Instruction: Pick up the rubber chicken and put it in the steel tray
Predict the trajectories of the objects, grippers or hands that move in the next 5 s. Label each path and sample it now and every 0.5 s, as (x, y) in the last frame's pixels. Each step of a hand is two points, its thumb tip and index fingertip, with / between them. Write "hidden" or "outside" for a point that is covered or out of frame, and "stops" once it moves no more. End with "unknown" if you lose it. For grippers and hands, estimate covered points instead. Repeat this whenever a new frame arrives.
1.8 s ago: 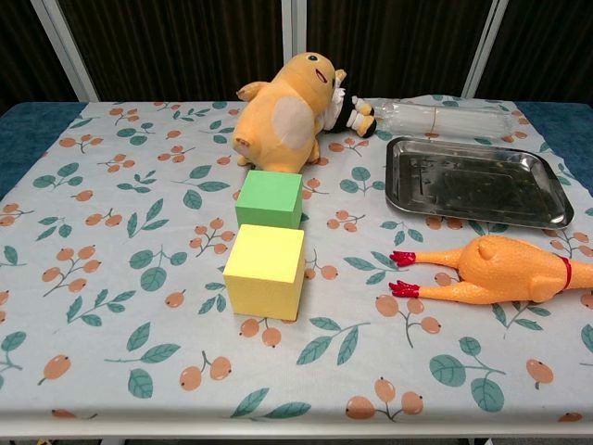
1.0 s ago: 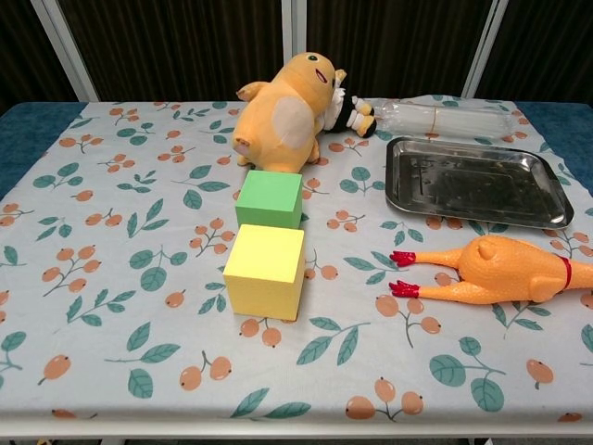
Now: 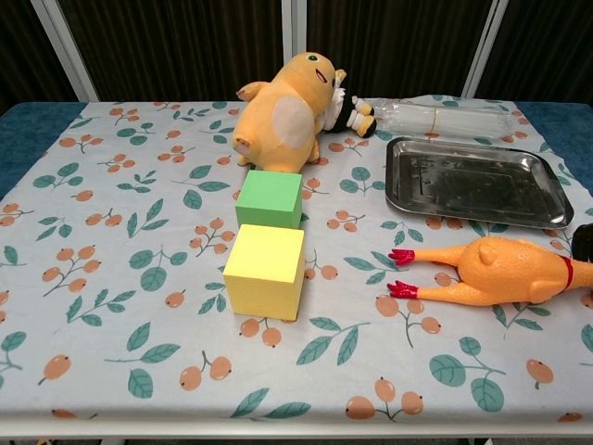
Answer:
orange rubber chicken: (517, 273) (492, 203) (380, 120) (257, 62) (203, 47) (187, 45) (180, 52) (177, 53) (184, 51) (183, 57) (182, 61)
left hand: outside outside (52, 76)/(95, 57) (94, 72)/(145, 35) (138, 72)/(174, 21) (156, 78)/(165, 25) (158, 84)/(152, 32) (156, 82)/(144, 34) (150, 78)/(155, 32) (155, 83)/(151, 37) (161, 85)/(146, 41)
right hand: (591, 293)/(576, 253) (585, 204)/(560, 172) (508, 94)/(467, 86) (398, 23)/(355, 27) (328, 5)/(295, 6) (304, 3)/(273, 4) (291, 15)/(256, 16) (291, 16)/(256, 17) (303, 10)/(270, 11) (298, 20)/(262, 21) (291, 28)/(253, 28)

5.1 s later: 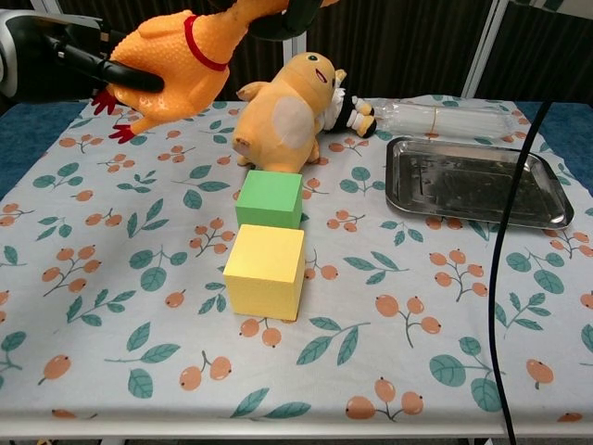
orange rubber chicken: (183, 61) (209, 47) (326, 31) (500, 63) (495, 111) (491, 148) (497, 165) (521, 164) (529, 161) (500, 171) (501, 171)
left hand: (161, 84)/(146, 42) (139, 72)/(160, 33) (95, 78)/(119, 15) (44, 111)/(69, 32) (49, 118)/(74, 43) (56, 126)/(80, 53) (58, 125)/(82, 46) (47, 123)/(73, 42) (40, 121)/(65, 41) (35, 123)/(57, 44) outside
right hand: (291, 28)/(252, 29) (327, 15)/(291, 16) (455, 5)/(418, 4) (588, 57)/(585, 39) (573, 113)/(570, 93) (561, 157)/(557, 138) (561, 181)/(554, 161) (587, 176)/(579, 153) (588, 171)/(582, 137) (569, 189)/(536, 105) outside

